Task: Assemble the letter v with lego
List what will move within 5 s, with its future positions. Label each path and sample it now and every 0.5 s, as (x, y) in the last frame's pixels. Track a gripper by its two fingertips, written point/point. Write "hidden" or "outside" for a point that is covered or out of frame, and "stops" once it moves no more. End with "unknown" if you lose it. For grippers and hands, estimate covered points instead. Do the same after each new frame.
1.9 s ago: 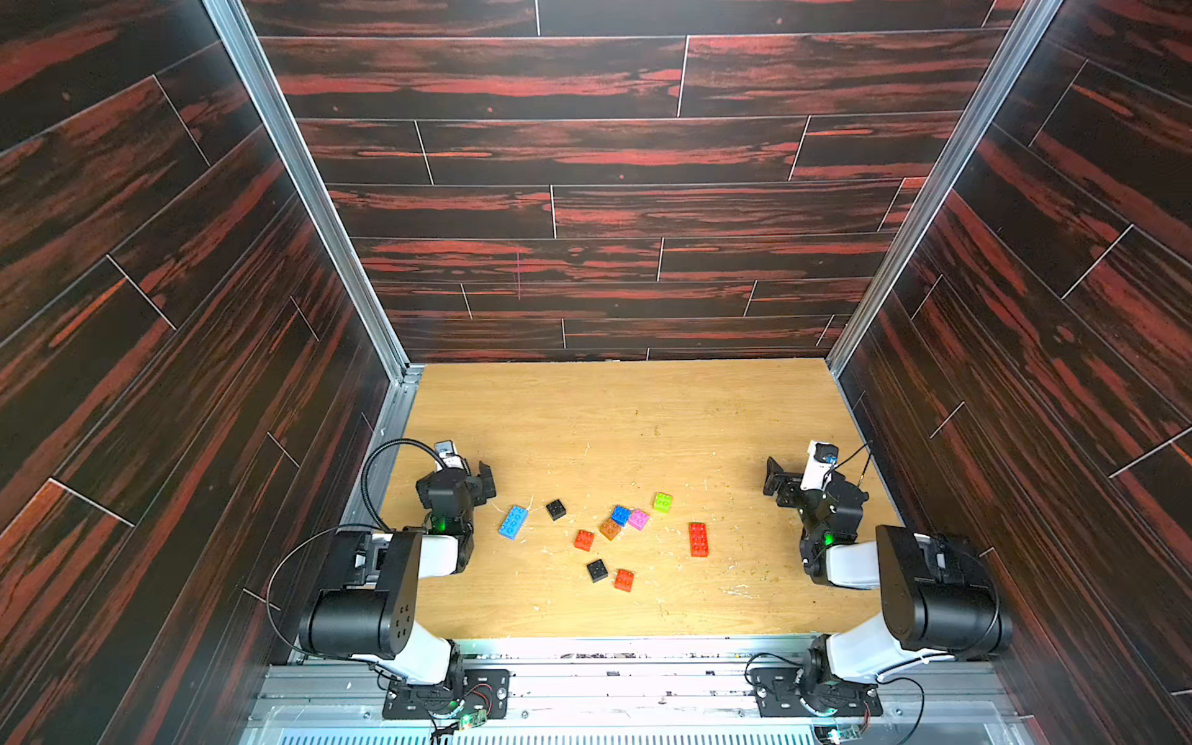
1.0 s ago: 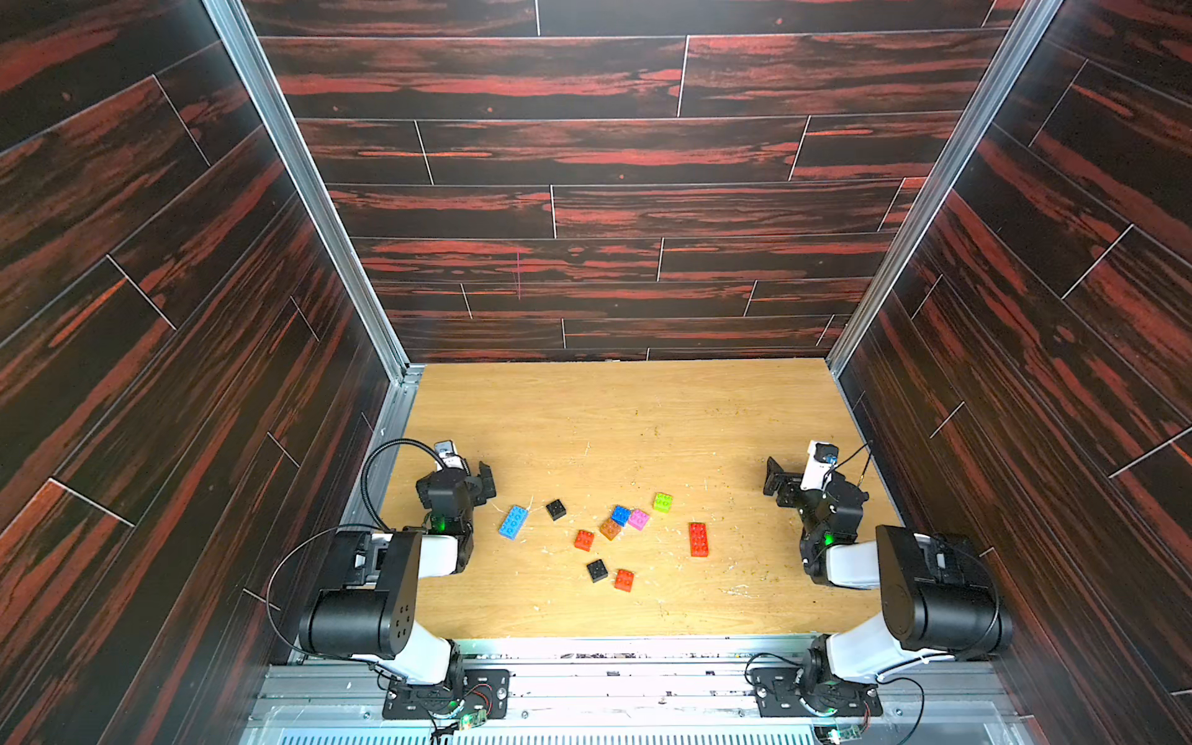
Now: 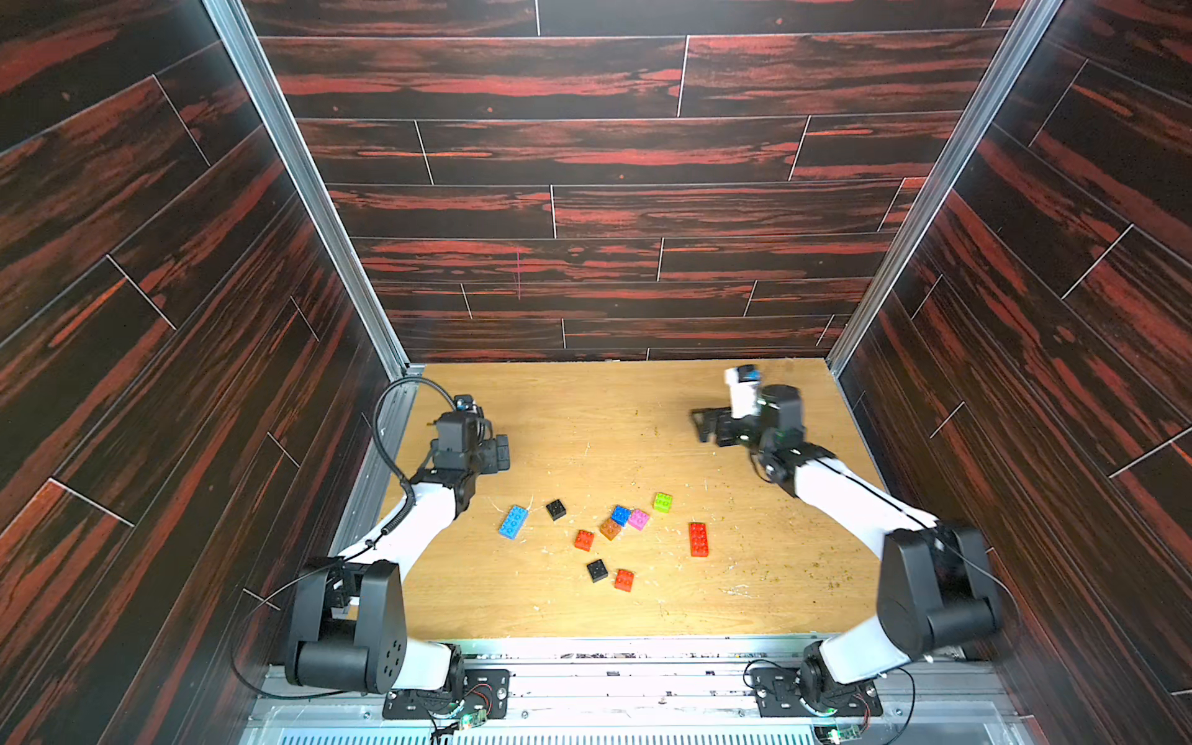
light blue long lego brick: (512, 521) (512, 521) (512, 521) (512, 522) (513, 521) (516, 512) hidden hidden (579, 450) (577, 449) hidden
left gripper: (484, 440)/(507, 438) (507, 488)/(531, 488) (500, 511)/(528, 513) (500, 520)/(526, 524) (504, 519)/(524, 523) (511, 497)/(532, 501) (535, 445)/(553, 452) (557, 446)/(569, 457) (570, 446)/(579, 460) stops
right gripper: (698, 436)/(695, 413) (629, 497)/(609, 479) (628, 501)/(606, 483) (628, 504)/(606, 485) (630, 504)/(608, 486) (633, 502)/(614, 484) (638, 500)/(621, 481) stops

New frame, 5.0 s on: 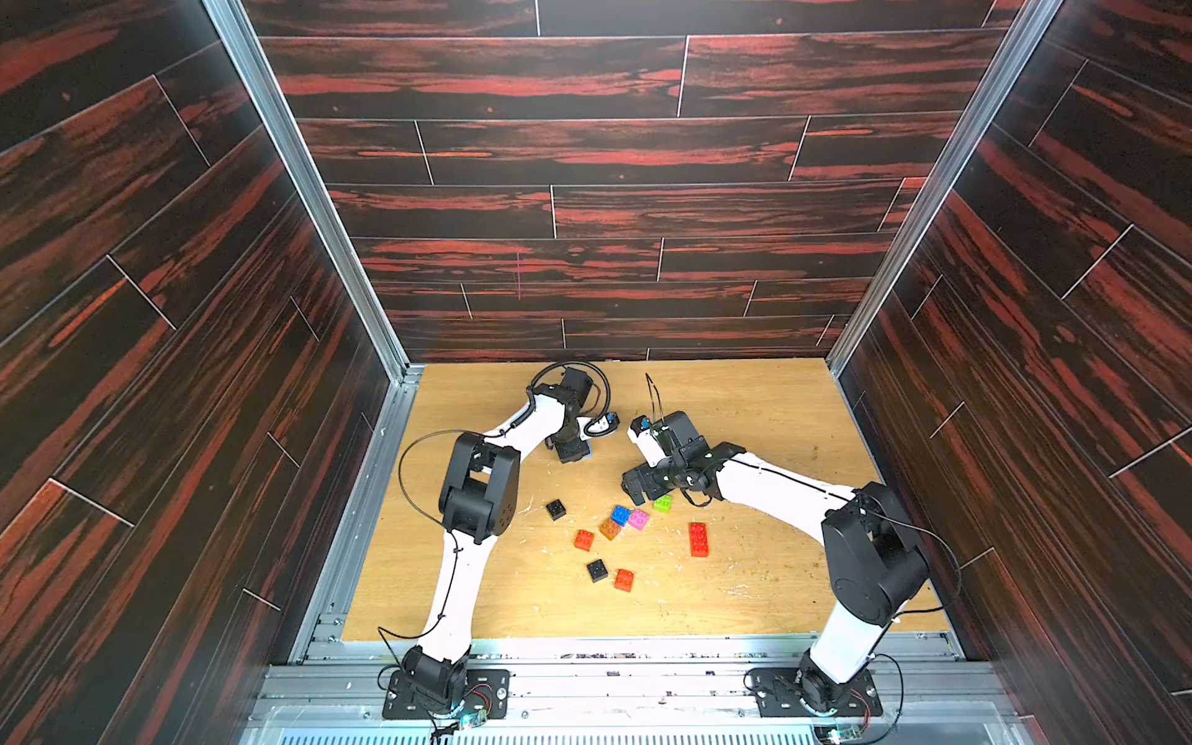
left gripper: (566, 440)/(581, 458) (557, 443)/(574, 458) (550, 483)/(570, 494) (550, 502)/(571, 511) (555, 507)/(577, 516) (558, 510)/(579, 520) (561, 508)/(578, 520) (562, 508)/(579, 520) (563, 508)/(579, 520) (561, 513)/(578, 522) (565, 525)/(582, 533)
right gripper: (639, 505)/(624, 484) (637, 501)/(622, 482) (638, 504)/(622, 484) (640, 508)/(623, 488) (642, 514)/(624, 495) (643, 517)/(624, 498) (644, 520)/(626, 501) (644, 522)/(626, 504) (646, 526)/(627, 507) (647, 527)/(629, 508) (647, 542)/(627, 523)

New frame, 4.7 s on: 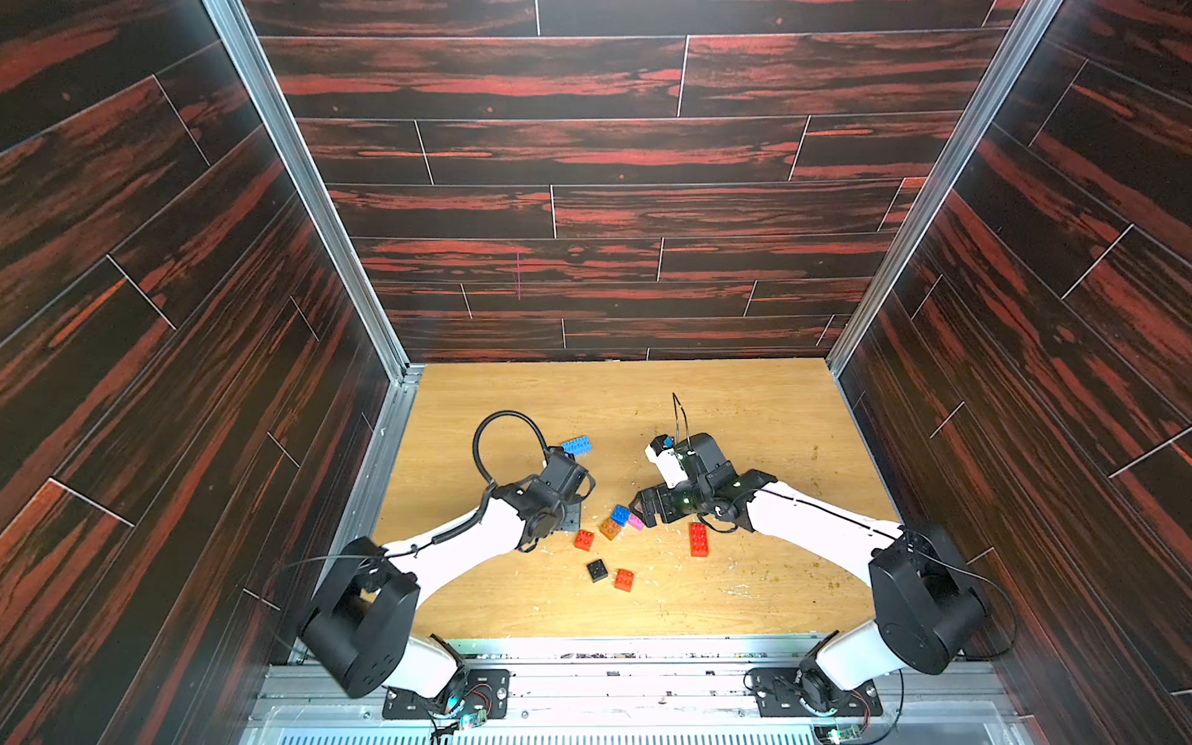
left gripper: (561, 516)/(577, 523) (567, 531)/(585, 539) (574, 546)/(593, 554) (577, 547)/(596, 554) (578, 546)/(597, 553) (579, 546)/(598, 553) (580, 545)/(598, 553) (581, 543)/(600, 550) (583, 540)/(602, 548) (581, 548)/(600, 556) (581, 549)/(600, 558)
right gripper: (648, 527)/(629, 508) (646, 552)/(625, 533) (645, 578)/(621, 558) stops

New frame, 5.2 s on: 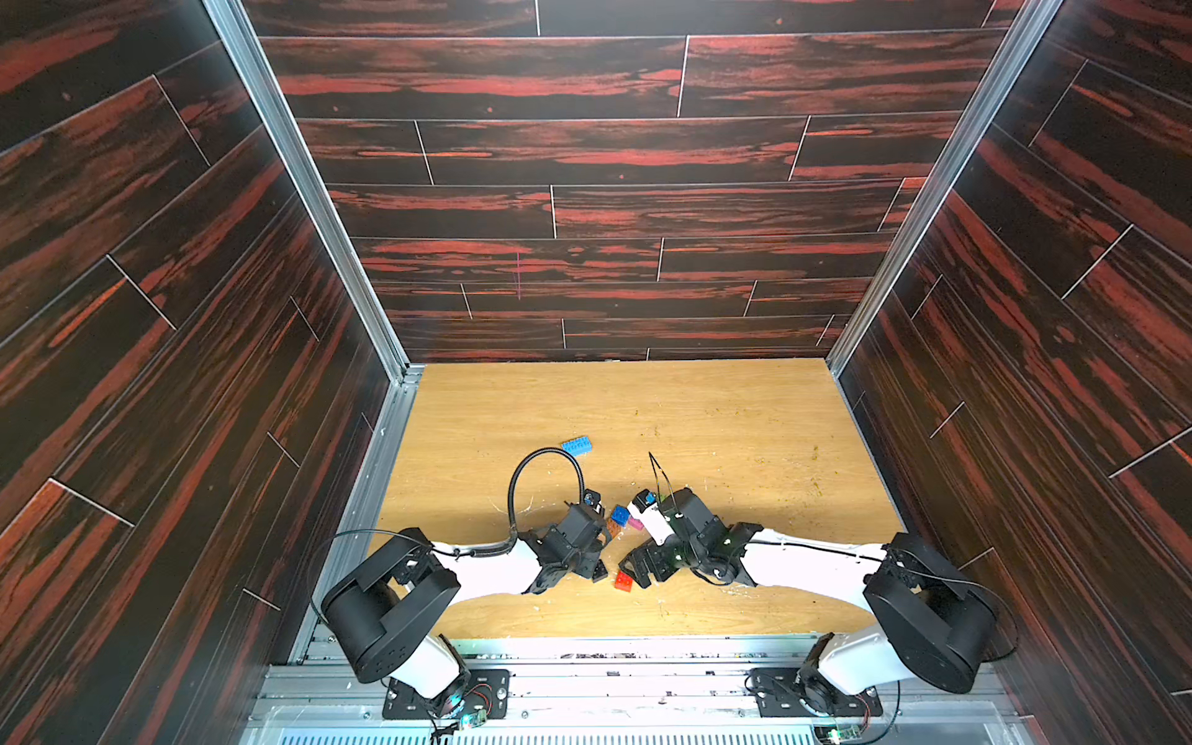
left gripper: (581, 549)/(600, 559) (583, 549)/(602, 559) (581, 551)/(600, 561) (581, 551)/(600, 561) (574, 528)/(593, 535) (565, 498)/(583, 503) (549, 459)/(565, 465) (550, 447)/(565, 454) stops
right gripper: (644, 587)/(622, 566) (644, 589)/(622, 568) (644, 589)/(622, 568) (644, 589)/(622, 568) (637, 574)/(615, 554) (627, 554)/(608, 534) (623, 527)/(607, 506) stops

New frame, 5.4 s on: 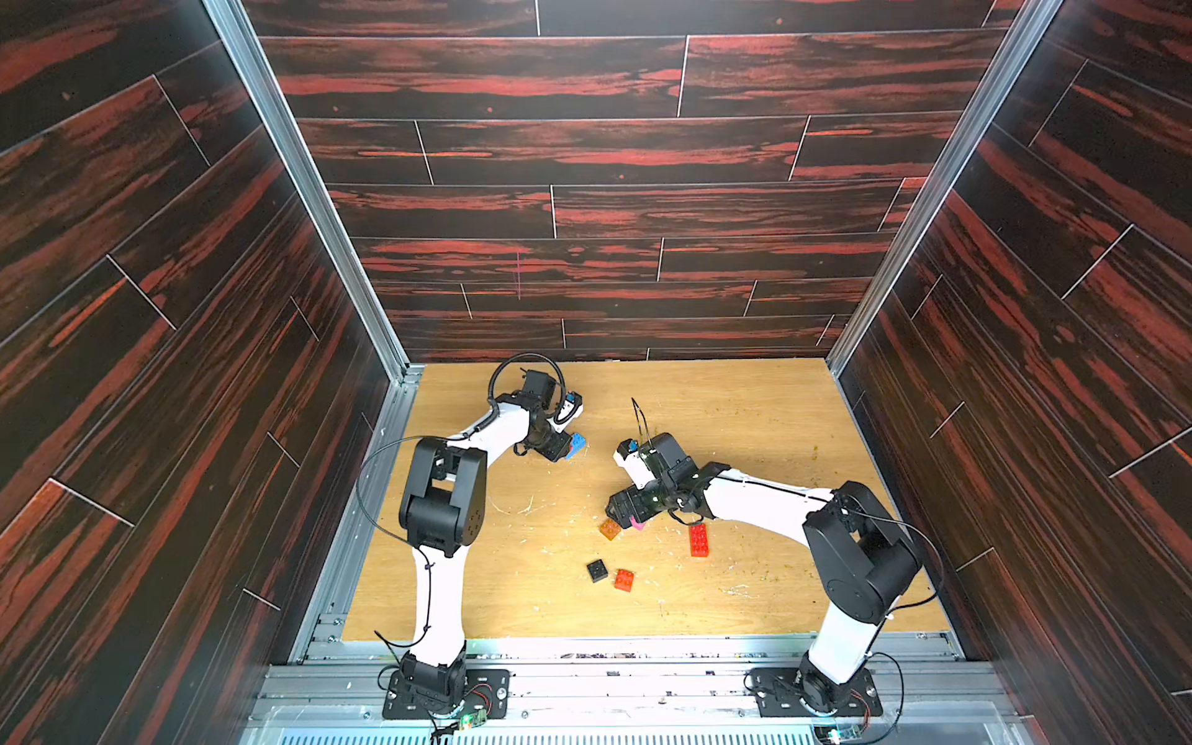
light blue long lego brick: (572, 447) (577, 454) hidden (587, 462) stops
left gripper: (548, 447)/(563, 454) (563, 456)/(579, 462) (570, 470)/(587, 476) (572, 473)/(589, 479) (572, 476)/(589, 481) (574, 480)/(590, 485) (575, 483)/(592, 489) (575, 481)/(594, 487) (572, 479)/(590, 485) (559, 495)/(577, 499) (544, 518)/(563, 522)

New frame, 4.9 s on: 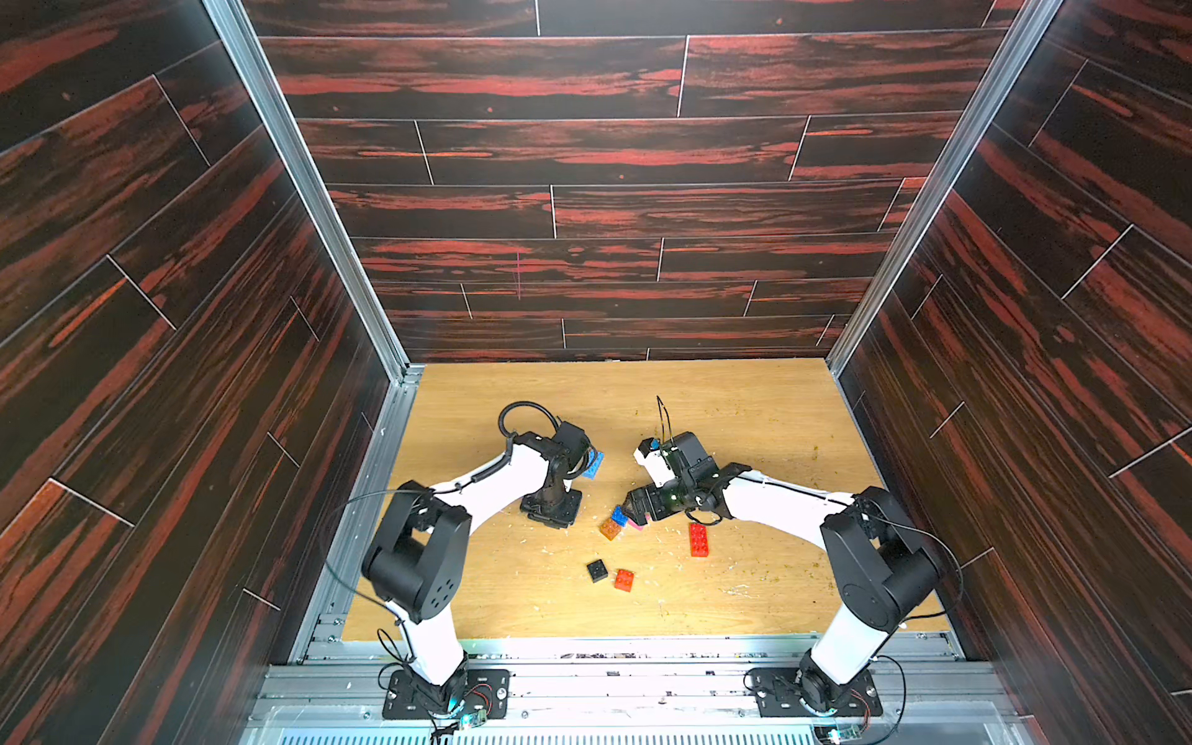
small black lego brick: hidden (555, 529) (557, 527) (554, 542) (549, 564) (549, 564) (549, 564) hidden hidden hidden hidden
left gripper: (544, 516)/(563, 520) (546, 527)/(566, 531) (548, 525)/(568, 529) (545, 526)/(570, 530) (538, 524)/(569, 530) (524, 523)/(553, 525) (502, 531)/(525, 521) (490, 540)/(510, 526) (485, 547)/(504, 534) stops
right gripper: (641, 523)/(624, 503) (641, 523)/(624, 503) (641, 523)/(624, 503) (641, 523)/(624, 503) (641, 523)/(624, 503) (628, 532)/(611, 512) (597, 555)/(579, 533) (566, 575)/(550, 552) (546, 588)/(533, 564) stops

